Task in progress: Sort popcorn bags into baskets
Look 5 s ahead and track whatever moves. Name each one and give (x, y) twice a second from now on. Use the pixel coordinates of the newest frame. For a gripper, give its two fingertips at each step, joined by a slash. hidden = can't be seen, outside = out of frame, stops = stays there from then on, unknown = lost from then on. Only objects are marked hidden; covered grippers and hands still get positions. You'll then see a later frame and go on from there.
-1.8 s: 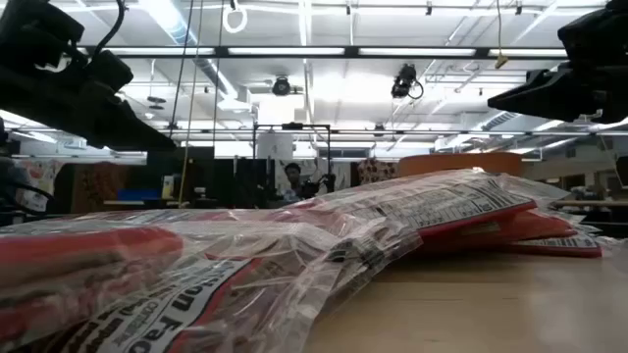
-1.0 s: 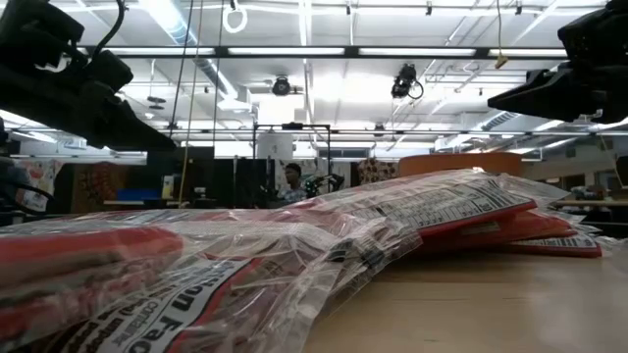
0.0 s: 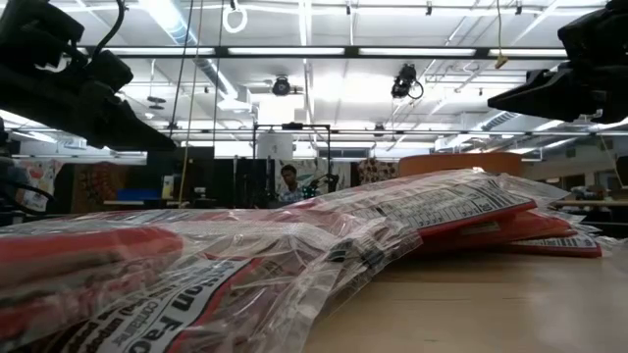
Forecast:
robot's left gripper: (176, 147)/(176, 146) (176, 147)/(176, 145) (176, 147)/(176, 146) (176, 147)/(176, 146) (176, 147)/(176, 145) (183, 123)/(185, 111) (186, 104)/(187, 91) (177, 39)/(173, 25) outside outside (222, 7)/outside
robot's right gripper: (495, 107)/(487, 105) (495, 107)/(487, 105) (495, 107)/(487, 105) (495, 107)/(487, 105) (495, 107)/(487, 105) (484, 88)/(483, 86) (510, 1)/(505, 22) (515, 9)/(510, 30) (514, 1)/(506, 23) outside/(450, 10) (433, 20)/(436, 40)

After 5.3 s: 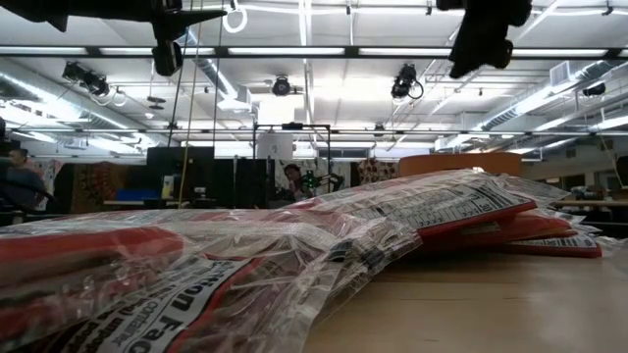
red popcorn bag: (417, 206) (417, 206) (417, 206) (417, 206) (422, 205) (436, 204) (449, 202) (456, 204) (462, 206) stops
red popcorn bag: (476, 227) (476, 227) (476, 227) (476, 227) (477, 227) (479, 227) (480, 227) (491, 229) (503, 230) (510, 231) (510, 231)
red popcorn bag: (74, 279) (74, 279) (74, 279) (74, 279) (81, 276) (100, 266) (119, 257) (157, 265) (200, 277) (226, 284) (226, 284)
red popcorn bag: (221, 282) (221, 282) (221, 282) (221, 282) (234, 277) (267, 265) (300, 253) (374, 263) (459, 279) (510, 289) (510, 289)
robot's left gripper: (227, 12)/outside (227, 13)/outside outside outside outside outside (25, 290)/outside (180, 262)/(171, 260) (250, 224)/(250, 219) (250, 144)/(248, 134) (208, 84)/(203, 66)
robot's right gripper: (453, 64)/(453, 80) (455, 104)/(451, 128) (473, 107)/(462, 126) (461, 96)/(454, 112) (464, 97)/(457, 113) (460, 99)/(454, 116) (465, 92)/(461, 112) (480, 80)/(477, 106) (460, 88)/(461, 111) (474, 121)/(471, 139) (454, 164)/(453, 176)

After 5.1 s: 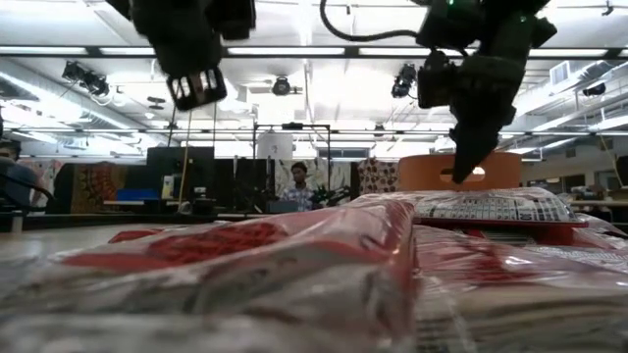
red popcorn bag: (465, 208) (466, 208) (471, 211) (439, 178) (410, 99) (426, 109) (443, 119) (459, 129) (458, 158) (452, 170) (451, 176)
red popcorn bag: (510, 231) (511, 232) (514, 234) (515, 219) stops
red popcorn bag: (226, 284) (223, 284) (211, 282) stops
robot's left gripper: (216, 63)/(212, 45) (226, 29)/(223, 13) (224, 29)/(221, 13) (252, 19)/(251, 4) outside outside outside outside outside stops
robot's right gripper: (456, 173)/(455, 183) (467, 204)/(464, 212) (461, 195)/(461, 196) (461, 138)/(461, 139) (436, 62)/(436, 62) (431, 36)/(431, 37) (459, 58)/(459, 58) (474, 100)/(474, 100) (465, 132)/(466, 132) (464, 143)/(465, 144) (452, 141)/(460, 150)

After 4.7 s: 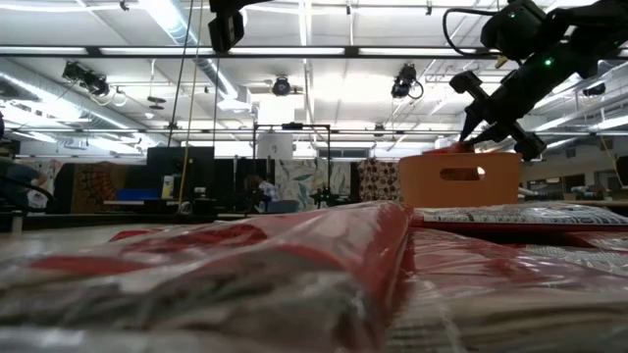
robot's left gripper: outside outside outside (291, 8)/outside (285, 23)/(286, 10) outside outside outside outside outside outside
robot's right gripper: (460, 142)/(464, 147) (452, 132)/(459, 141) (445, 99)/(451, 110) (437, 59)/(437, 76) (467, 59)/(466, 78) (512, 74)/(505, 90) (545, 37)/(533, 51) (576, 137)/(540, 146) (515, 175)/(467, 166) (520, 229)/(478, 203) (537, 253)/(499, 224)

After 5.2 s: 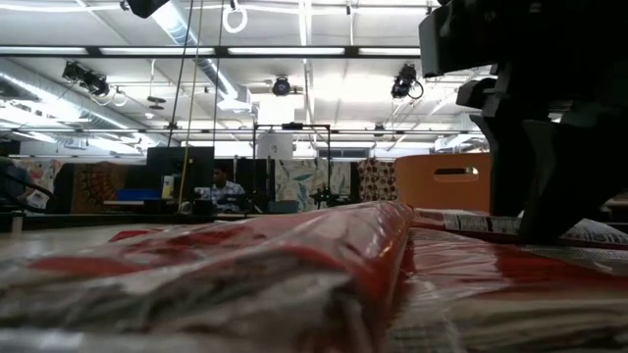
red popcorn bag: (517, 229) (520, 222) (457, 149) (422, 90) (419, 54) (426, 84) (434, 130) (441, 163) (448, 179) (465, 184) (469, 184)
orange basket: (456, 185) (456, 185) (456, 185) (456, 185) (456, 185) (456, 185) (456, 185) (457, 185) (458, 185) (471, 185) (474, 184)
robot's left gripper: outside outside outside outside outside outside outside (228, 11)/(231, 4) stops
robot's right gripper: (529, 248)/(503, 228) (532, 223)/(531, 222) (467, 99)/(467, 99) (425, 45)/(425, 45) (427, 21)/(427, 21) (450, 61)/(450, 61) (437, 112)/(437, 112) (434, 142)/(434, 142) (424, 163)/(425, 163) (435, 163)/(444, 170) (430, 140)/(440, 146)

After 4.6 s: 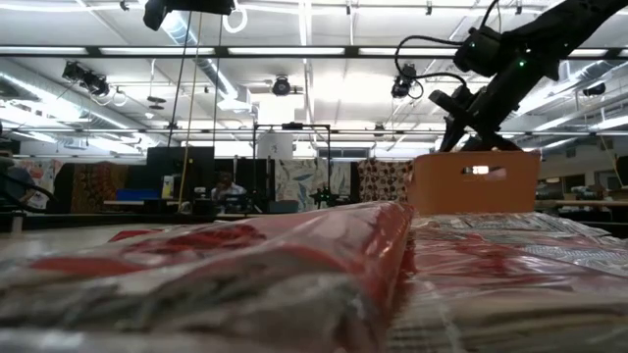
robot's left gripper: (231, 11)/(235, 4) (231, 10)/(235, 3) (231, 11)/(235, 4) (231, 11)/(234, 4) (230, 14)/(233, 7) (230, 14)/(233, 7) (229, 15)/(233, 8) (219, 10)/outside outside outside (222, 1)/outside
robot's right gripper: (438, 161)/(448, 168) (427, 142)/(436, 147) (391, 156)/(397, 157) (415, 174)/(419, 172) (478, 169)/(480, 166) (414, 122)/(417, 127) (401, 102)/(399, 112) (413, 114)/(410, 126) (419, 117)/(421, 130) (449, 124)/(452, 135) (440, 125)/(442, 142)

